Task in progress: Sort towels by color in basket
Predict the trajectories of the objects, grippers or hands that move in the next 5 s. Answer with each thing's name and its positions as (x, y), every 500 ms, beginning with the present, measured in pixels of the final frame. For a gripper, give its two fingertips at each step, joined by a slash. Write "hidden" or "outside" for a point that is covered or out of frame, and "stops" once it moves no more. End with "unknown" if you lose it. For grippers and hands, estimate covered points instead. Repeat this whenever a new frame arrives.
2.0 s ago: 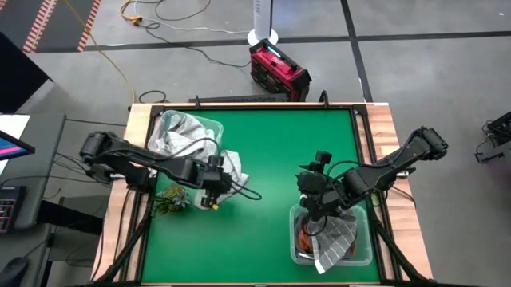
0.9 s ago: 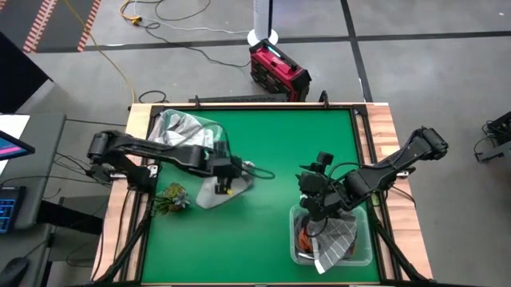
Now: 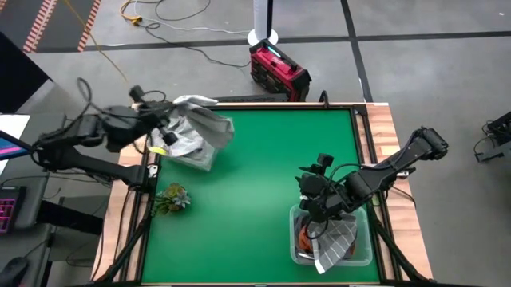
white towel: (203, 121) (176, 116) (186, 132) (187, 137) (187, 141) (188, 142) (189, 143) (191, 143) (194, 142) stops
robot's left gripper: (179, 103)/(180, 103) (152, 91)/(152, 91) (173, 117)/(173, 117) (186, 142)/(186, 142) (178, 135)/(179, 135) (186, 139)/(187, 139) (191, 148)/(192, 149) (188, 140)/(191, 144) (190, 130)/(196, 137) (189, 120)/(193, 130) (187, 142)/(188, 150)
robot's right gripper: (296, 177)/(299, 168) (296, 177)/(299, 168) (296, 177)/(299, 168) (293, 174)/(296, 164) (292, 174)/(296, 165) (293, 180)/(296, 171) (293, 187)/(296, 177) (293, 187)/(296, 177) (292, 181)/(295, 172) (295, 175)/(297, 167) (299, 161)/(299, 156)

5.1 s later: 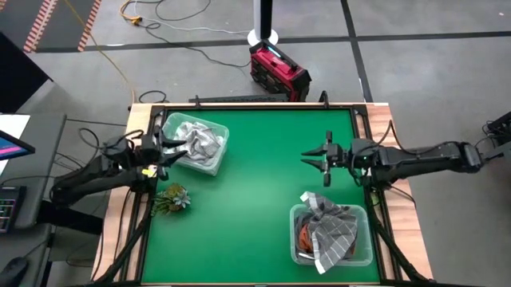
gray checked towel: (330, 231) (330, 231) (330, 231) (330, 231) (330, 232) (331, 235) (331, 240) (330, 242) (332, 243) (332, 239) (332, 230)
robot's left gripper: (187, 143)/(188, 151) (193, 146)/(194, 153) (199, 159)/(199, 166) (199, 172)/(198, 180) (199, 176)/(197, 183) (200, 173)/(198, 180) stops
robot's right gripper: (301, 161)/(301, 155) (311, 168)/(310, 163) (318, 189)/(317, 184) (320, 198)/(321, 189) (311, 207)/(312, 197) (314, 205)/(314, 205) (314, 231)/(314, 230) (313, 235)/(313, 232) (316, 239)/(317, 224) (328, 251)/(328, 236) (342, 249)/(346, 238)

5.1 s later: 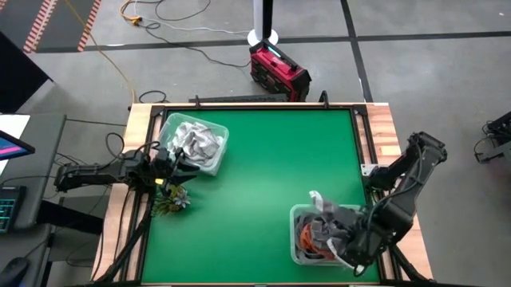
gray checked towel: (332, 228) (327, 229) (317, 234) (316, 236) (319, 237) (321, 239) (324, 239) (331, 237) (322, 235) (307, 234) (298, 231)
clear bin of dark towels: (331, 235) (331, 235) (324, 237) (324, 237) (324, 237) (324, 237) (324, 237) (324, 237) (319, 235) (305, 230) (295, 227)
robot's right gripper: (346, 246)/(350, 237) (325, 236)/(329, 229) (310, 243)/(314, 235) (316, 229)/(320, 222) (310, 212)/(313, 201) (294, 214)/(295, 205) (298, 230)/(298, 230) (355, 253)/(355, 253) (338, 247)/(338, 247) (302, 236)/(302, 235) (301, 231)/(301, 230)

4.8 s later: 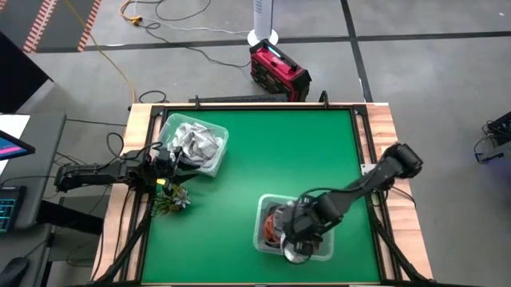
robot's right gripper: (299, 229)/(299, 229) (304, 230)/(304, 225) (319, 231)/(320, 216) (314, 234)/(316, 217) (304, 245)/(299, 228) (302, 244)/(297, 234) (302, 237)/(299, 232) (303, 213)/(303, 213) (299, 220)/(299, 219) (292, 233)/(292, 226) (293, 232)/(294, 218)

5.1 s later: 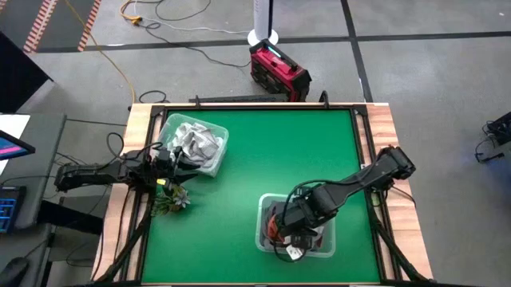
robot's left gripper: (200, 169)/(198, 175) (200, 169)/(198, 175) (200, 169)/(198, 174) (200, 169)/(198, 174) (200, 169)/(198, 174) (200, 169)/(198, 175) (200, 169)/(198, 175) (200, 169)/(198, 175) (200, 170)/(198, 175) (197, 173)/(194, 179) (195, 179)/(193, 187)
robot's right gripper: (295, 230)/(296, 216) (309, 228)/(309, 213) (318, 216)/(319, 201) (312, 239)/(309, 229) (290, 223)/(289, 217) (288, 227)/(288, 222) (311, 208)/(311, 203) (302, 221)/(302, 217) (307, 216)/(307, 213) (298, 205)/(298, 201) (299, 181)/(299, 178)

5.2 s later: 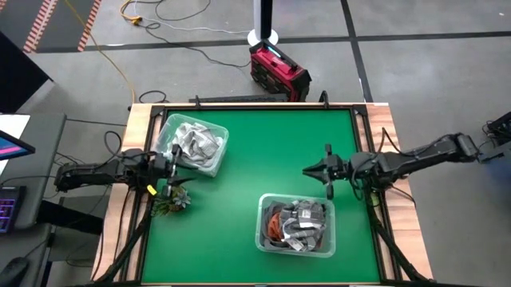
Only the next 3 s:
robot's right gripper: (302, 174)/(302, 171) (308, 169)/(308, 166) (314, 164)/(314, 162) (315, 163)/(315, 161) (314, 167)/(314, 165) stops

